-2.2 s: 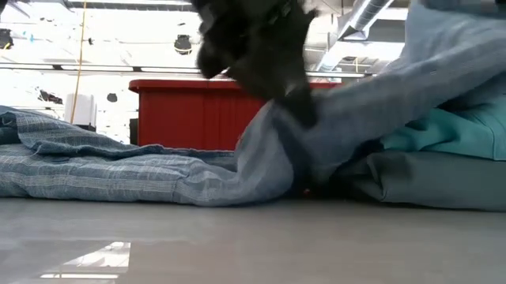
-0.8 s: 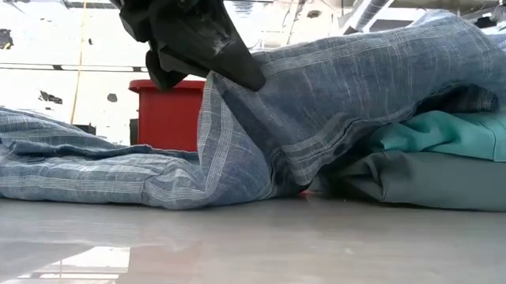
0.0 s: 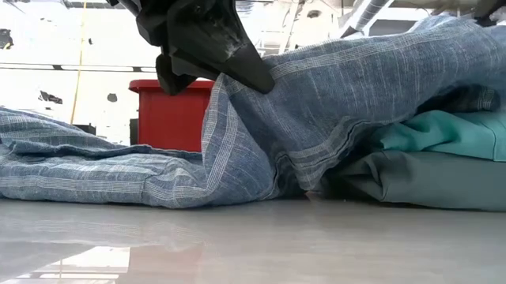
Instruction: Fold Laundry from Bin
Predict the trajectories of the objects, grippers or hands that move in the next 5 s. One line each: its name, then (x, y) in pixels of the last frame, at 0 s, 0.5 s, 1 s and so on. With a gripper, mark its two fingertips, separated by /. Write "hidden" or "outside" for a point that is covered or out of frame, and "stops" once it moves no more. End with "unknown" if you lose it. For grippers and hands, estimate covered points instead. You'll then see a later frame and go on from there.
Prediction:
blue plaid shirt: (262, 126) (264, 124) (262, 128) (259, 132) (258, 132) (258, 132) (258, 132) (258, 134) (256, 137) stops
robot's left gripper: (272, 87)/(272, 87) (273, 87)/(273, 87) (291, 75)/(291, 75) (283, 84)/(283, 84) (282, 81)/(282, 81) (282, 79)/(282, 79) (285, 81)/(285, 81) (279, 90)/(279, 90) (267, 104)/(267, 104) (266, 110)/(266, 110) (265, 113)/(265, 113)
robot's right gripper: (484, 25)/outside outside outside outside outside outside outside outside outside outside outside

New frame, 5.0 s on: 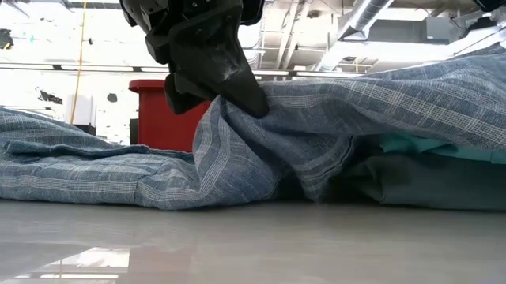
blue plaid shirt: (256, 140) (257, 139) (258, 137) (265, 137) (267, 138) (228, 138) (153, 140) (115, 155) stops
robot's left gripper: (265, 113)/(265, 113) (260, 108)/(260, 108) (271, 102)/(271, 102) (237, 63)/(239, 51) (238, 175)/(242, 171) (248, 96)/(249, 93) outside outside outside (148, 42)/(141, 37) (201, 105)/(169, 98)
robot's right gripper: outside outside (461, 61)/(487, 88) (452, 73)/(453, 75) outside outside outside (80, 47)/(93, 72) (197, 24)/(226, 50) outside/(328, 11) outside

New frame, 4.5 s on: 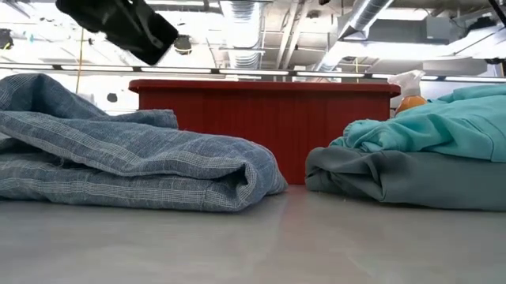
blue plaid shirt: (115, 155) (115, 155) (114, 156) (112, 157) (111, 159) (111, 163) (111, 166) stops
robot's left gripper: (148, 42)/(141, 37) (201, 105)/(169, 98) (171, 139)/(148, 129) (136, 131)/(135, 131) (14, 90)/(14, 90) outside outside outside (108, 58)/(103, 42) (217, 143)/(212, 132) (269, 143)/(263, 136)
robot's right gripper: outside/(328, 11) outside outside outside (311, 42)/(338, 67) (272, 113)/(320, 146) (229, 138)/(272, 175) (201, 185)/(238, 218) (225, 183)/(229, 187) (236, 201)/(257, 214) (218, 190)/(258, 215)

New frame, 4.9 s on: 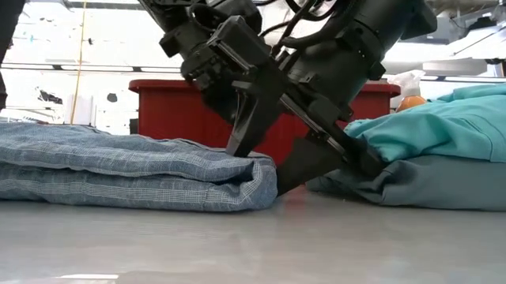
blue plaid shirt: (111, 169) (116, 171) (120, 171) (122, 170) (118, 172) (113, 175) (116, 176) (117, 178) (121, 172) (133, 157) (144, 141)
robot's left gripper: (260, 142)/(255, 136) (264, 202)/(259, 199) (256, 215)/(255, 215) (254, 216)/(254, 216) (252, 207)/(252, 207) (269, 193)/(264, 188) (273, 196)/(262, 199) (281, 183)/(269, 183) (265, 222)/(250, 222) (256, 215)/(256, 214) (262, 91)/(262, 91)
robot's right gripper: (219, 190)/(259, 216) (225, 189)/(263, 212) (279, 159)/(336, 195) (216, 165)/(258, 219) (188, 204)/(201, 217) (225, 261)/(228, 263) (231, 267)/(235, 270) (235, 279)/(240, 282) (238, 281)/(242, 282) (350, 230)/(353, 231) (379, 154)/(381, 155)

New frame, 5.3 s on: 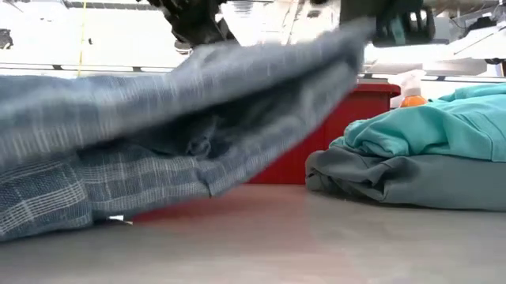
blue plaid shirt: (150, 132) (144, 123) (138, 114) (137, 113) (136, 111) (148, 121) (165, 134) (185, 135) (235, 137) (251, 139) (216, 141)
robot's left gripper: (233, 63)/(233, 63) (206, 2)/(206, 2) outside outside outside outside (53, 3)/outside (117, 145)/(112, 142) (287, 122)/(287, 121) (199, 114)/(199, 114) (122, 157)/(122, 157)
robot's right gripper: (358, 56)/(359, 58) outside outside/(288, 3) outside/(259, 34) (215, 6)/(229, 38) (232, 30)/(235, 36) (259, 59)/(262, 64) (263, 10)/(267, 17) outside (298, 32)/(304, 37) (242, 38)/(248, 43)

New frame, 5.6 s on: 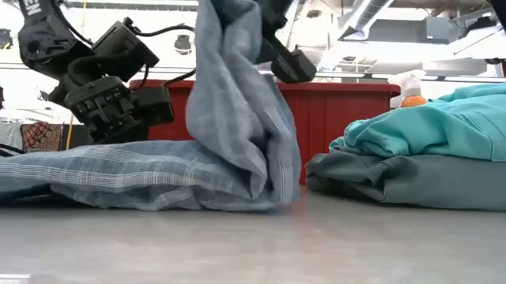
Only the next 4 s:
blue plaid shirt: (174, 144) (154, 138) (151, 138) (146, 138) (140, 142) (129, 148) (127, 148) (128, 160) (126, 177)
robot's left gripper: (152, 189)/(152, 189) (157, 186)/(157, 186) (146, 190)/(146, 190) (152, 163)/(152, 163) (144, 165)/(144, 165) (136, 111)/(136, 111) (144, 96)/(144, 96) (149, 173)/(149, 173) (148, 175)/(148, 175)
robot's right gripper: (202, 91)/(207, 95) (151, 75)/(177, 100) outside/(187, 50) (211, 72)/(229, 89) (166, 128)/(167, 129) (140, 145)/(141, 145) (143, 13)/(144, 16) (83, 97)/(84, 98) (72, 165)/(74, 165)

